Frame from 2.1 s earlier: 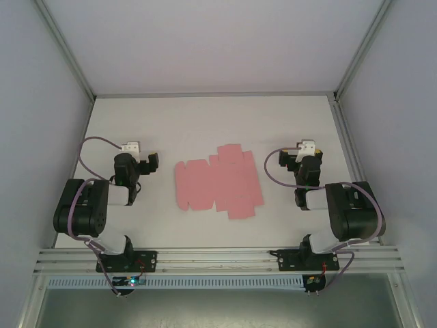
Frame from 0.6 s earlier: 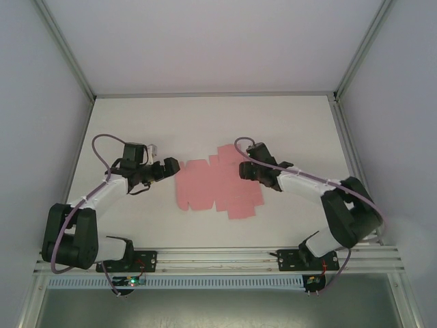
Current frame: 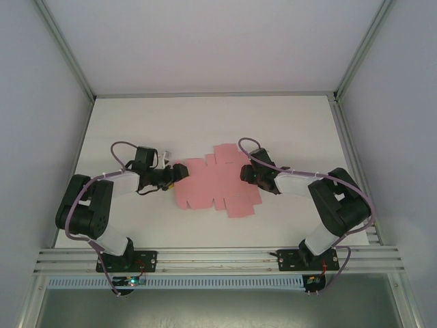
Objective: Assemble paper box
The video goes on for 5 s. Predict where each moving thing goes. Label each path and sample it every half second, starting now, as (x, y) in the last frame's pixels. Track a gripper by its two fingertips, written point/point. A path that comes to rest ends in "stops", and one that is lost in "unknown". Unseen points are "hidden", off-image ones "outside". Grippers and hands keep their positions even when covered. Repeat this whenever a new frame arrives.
pink paper box blank: (218, 181) (215, 169) (218, 163) (221, 158) (213, 150) (208, 136) (214, 139) (216, 159) (218, 173) (220, 184) (220, 185)
robot's left gripper: (180, 179)/(190, 173) (190, 162)/(190, 161) (189, 159)/(189, 159) (184, 160)/(184, 161) (182, 155)/(182, 156) (172, 149)/(178, 150) (139, 156)/(161, 148) (123, 149)/(147, 138) (149, 151)/(172, 144) (155, 139)/(177, 132) (173, 145)/(192, 142)
robot's right gripper: (243, 173)/(253, 175) (241, 170)/(257, 172) (266, 162)/(280, 154) (263, 168)/(266, 165) (260, 158)/(260, 158) (246, 140)/(246, 140) (236, 141)/(236, 141) (245, 157)/(245, 157) (235, 149)/(235, 149) (228, 156)/(228, 156) (229, 155)/(229, 155)

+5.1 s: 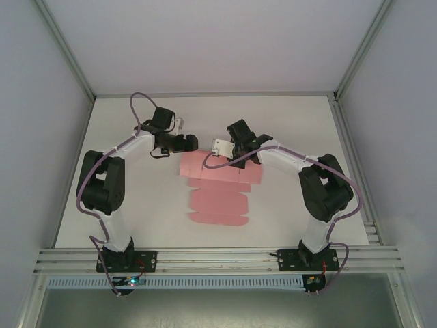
pink paper box blank: (220, 185) (224, 186) (222, 188) (220, 189) (217, 190) (212, 185) (208, 181) (208, 186) (208, 190) (209, 191) (213, 194)
robot's left gripper: (177, 146)/(196, 145) (181, 148)/(199, 149) (191, 140)/(203, 151) (198, 149)/(203, 157) (202, 150)/(202, 150) (204, 140)/(205, 141) (209, 135)/(209, 135) (207, 134)/(209, 134) (206, 144)/(211, 148) (205, 144)/(208, 148) (205, 150)/(205, 150)

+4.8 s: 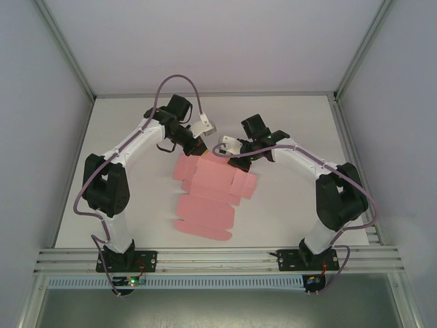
pink paper box blank: (212, 193) (214, 194) (215, 196) (214, 190) (207, 176) (201, 185) (209, 191) (208, 194) (204, 190) (203, 185) (208, 185)
robot's left gripper: (206, 149)/(206, 149) (200, 153)/(202, 158) (200, 150)/(202, 156) (203, 149)/(203, 150) (203, 131)/(203, 131) (201, 141)/(201, 141) (203, 150)/(204, 150) (203, 151)/(203, 151) (199, 157)/(199, 158) (193, 155)/(199, 157) (135, 163)/(158, 155)
robot's right gripper: (227, 160)/(227, 160) (230, 162)/(230, 162) (230, 164)/(230, 164) (231, 158)/(231, 158) (228, 147)/(228, 147) (222, 155)/(222, 155) (224, 163)/(228, 160) (226, 166)/(226, 165) (224, 168)/(224, 168) (227, 163)/(227, 163) (233, 165)/(233, 165)

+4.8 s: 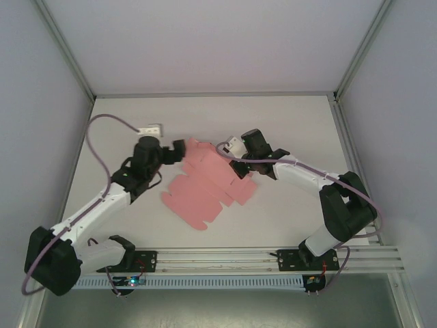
pink paper box blank: (207, 183) (209, 187) (208, 186) (209, 187) (212, 184) (216, 177) (221, 175) (218, 179) (218, 182) (220, 186) (220, 188)
robot's left gripper: (155, 142)/(179, 139) (148, 172)/(169, 165) (168, 172)/(189, 168) (179, 173)/(199, 176) (179, 172)/(199, 177) (145, 153)/(170, 149) (134, 160)/(157, 152) (142, 155)/(163, 146) (170, 146)/(181, 143) (190, 159)/(197, 160) (194, 167)/(199, 170)
robot's right gripper: (231, 162)/(231, 162) (231, 165)/(231, 165) (232, 164)/(232, 164) (232, 164)/(232, 164) (230, 166)/(230, 166) (230, 151)/(230, 151) (228, 151)/(228, 150) (228, 158)/(228, 158) (226, 161)/(226, 161) (227, 162)/(227, 162) (227, 165)/(228, 165)

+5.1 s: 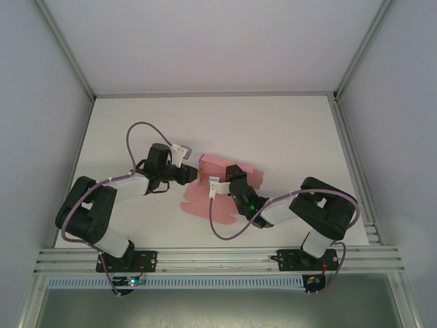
pink paper box blank: (220, 189) (219, 190) (219, 191) (219, 191) (221, 187) (223, 185) (224, 184) (220, 174) (212, 167) (209, 168) (210, 170)
robot's left gripper: (194, 168)/(199, 170) (196, 170)/(202, 174) (200, 172)/(207, 177) (205, 167)/(206, 167) (205, 163)/(206, 163) (206, 161)/(206, 161) (208, 160)/(209, 160) (200, 156)/(201, 156) (188, 140)/(189, 140) (188, 145)/(189, 145) (191, 147)/(192, 147)
robot's right gripper: (228, 166)/(228, 166) (227, 169)/(227, 169) (225, 177)/(225, 177) (225, 177)/(225, 177) (227, 174)/(227, 174) (228, 172)/(228, 172) (231, 170)/(231, 170) (229, 161)/(237, 148) (251, 133)/(280, 119) (234, 144)/(257, 127) (226, 149)/(247, 132)

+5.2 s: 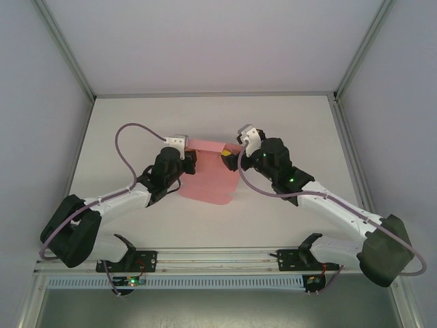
pink paper box blank: (210, 171) (214, 159) (212, 156) (209, 155) (207, 157) (204, 160) (202, 167) (201, 174) (200, 175) (200, 171) (204, 167)
robot's left gripper: (193, 149)/(194, 149) (194, 142)/(195, 142) (185, 141)/(186, 141) (187, 142)/(188, 142) (183, 144)/(184, 144) (179, 144)/(180, 144) (182, 148)/(183, 148) (185, 151)/(185, 151) stops
robot's right gripper: (222, 150)/(244, 134) (247, 144)/(273, 133) (266, 152)/(286, 153) (242, 143)/(260, 140) (222, 139)/(243, 133) (234, 145)/(257, 139) (266, 149)/(285, 142) (234, 164)/(242, 149) (218, 173)/(222, 159) (213, 164)/(220, 152) (216, 150)/(222, 144)

